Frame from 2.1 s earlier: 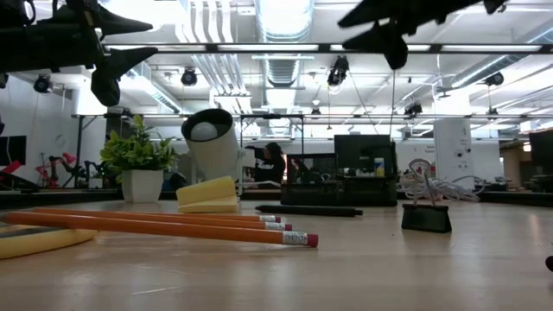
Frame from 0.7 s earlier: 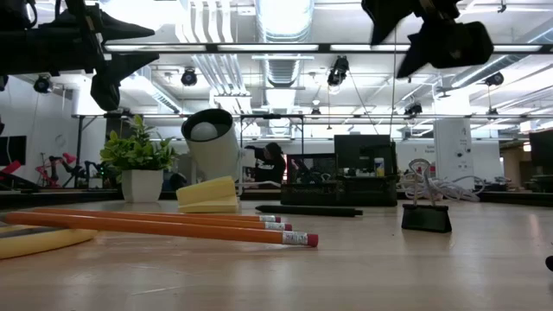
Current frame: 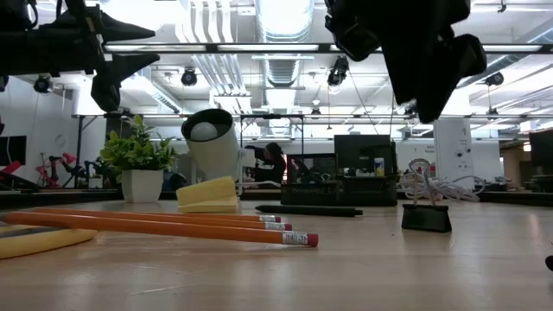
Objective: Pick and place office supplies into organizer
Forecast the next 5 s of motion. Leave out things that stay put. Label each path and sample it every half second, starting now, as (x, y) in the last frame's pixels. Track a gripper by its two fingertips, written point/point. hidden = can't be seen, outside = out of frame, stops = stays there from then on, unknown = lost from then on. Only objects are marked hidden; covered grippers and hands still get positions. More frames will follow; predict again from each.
black binder clip: (426, 207) (426, 207) (426, 207) (426, 207) (426, 207) (426, 207) (427, 206) (387, 180) (348, 161) (310, 147) (291, 141)
robot's right gripper: (409, 107)/(429, 124) (413, 143)/(433, 153) (406, 182)/(427, 185) (410, 195)/(430, 197) (415, 197)/(430, 198) (421, 197)/(424, 198) (425, 197)/(425, 197) (395, 171)/(395, 171) (334, 141)/(334, 141) (294, 124)/(294, 124) (290, 134)/(290, 134)

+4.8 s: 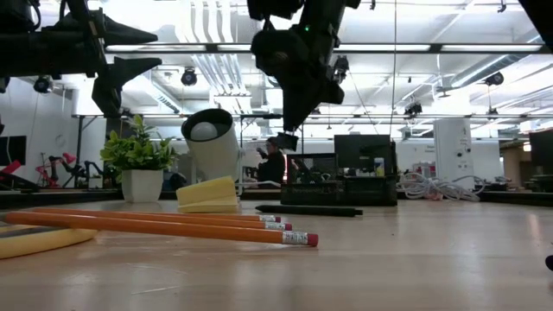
black binder clip: (288, 138) (295, 146) (302, 150) (296, 155) (294, 164) (300, 174) (303, 180) stops
robot's right gripper: (290, 131)/(290, 131) (295, 139)/(295, 139) (304, 144)/(304, 144) (295, 145)/(295, 145) (295, 158)/(295, 158) (299, 167)/(299, 167) (306, 175)/(306, 175) (308, 175)/(308, 175) (308, 175)/(308, 175) (307, 176)/(308, 175) (304, 168)/(305, 168)

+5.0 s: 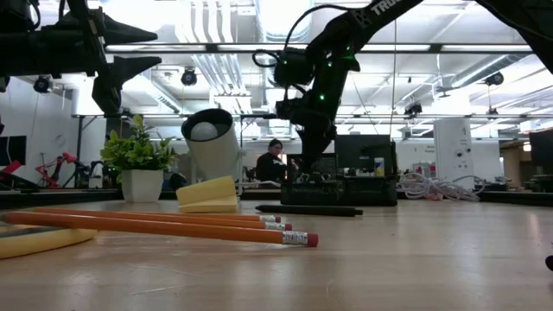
robot's right gripper: (304, 168)/(305, 168) (295, 109)/(296, 110) (309, 32)/(308, 39) outside/(357, 8) outside outside outside/(542, 30) outside outside outside outside

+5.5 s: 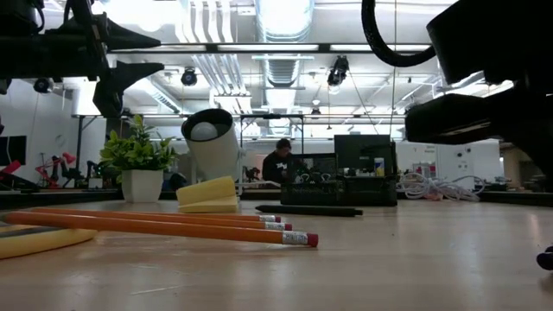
black pen: (548, 259) (541, 145) (416, 90) (318, 65) (261, 63) (249, 79) (270, 98) (291, 110) (299, 115) (299, 119) (295, 124)
robot's left gripper: (162, 66)/(160, 47) (162, 66)/(160, 47) (162, 65)/(160, 46) (162, 64)/(159, 44) (162, 63)/(159, 43) (162, 63)/(159, 43) (162, 61)/(158, 41) stops
robot's right gripper: outside outside (389, 80)/(388, 80) (300, 58)/(300, 59) (242, 51)/(242, 51) (238, 76)/(239, 77) (268, 92)/(269, 92) (291, 109)/(291, 109) (297, 109)/(297, 109) (298, 117)/(298, 117) (291, 117)/(291, 117)

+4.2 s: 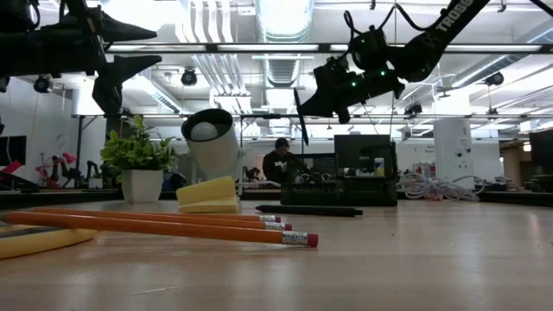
black pen: (302, 117) (297, 121) (294, 128) (294, 140) (298, 151) (302, 157) (305, 159) (306, 161) (308, 172) stops
robot's right gripper: (297, 111)/(297, 111) (297, 116)/(297, 116) (291, 117)/(291, 117) (290, 136)/(290, 136) (295, 148)/(295, 148) (300, 157)/(300, 157) (300, 156)/(301, 156) (303, 159)/(304, 160) (303, 158)/(304, 160) (299, 141)/(301, 143) (303, 88)/(304, 92)

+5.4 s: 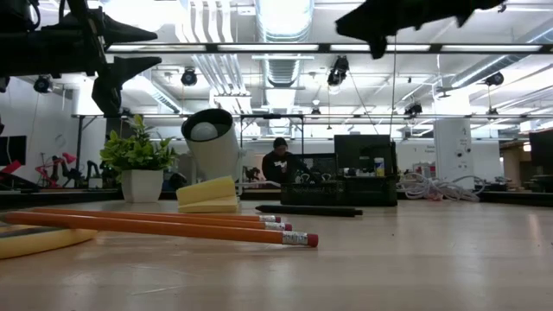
robot's left gripper: (160, 59)/(157, 40) (160, 59)/(157, 39) (183, 22)/outside (224, 9)/outside (228, 35)/(228, 8) (237, 64)/(235, 35) (214, 148)/(215, 127) (183, 185)/(182, 173) (170, 201)/(168, 194) (176, 200)/(173, 193) (179, 209)/(170, 207)
robot's right gripper: (336, 26)/(335, 30) (371, 48)/(370, 53) (371, 50)/(370, 54) (370, 51)/(370, 56) (370, 53)/(370, 57) (370, 53)/(370, 57) (372, 61)/(372, 65) stops

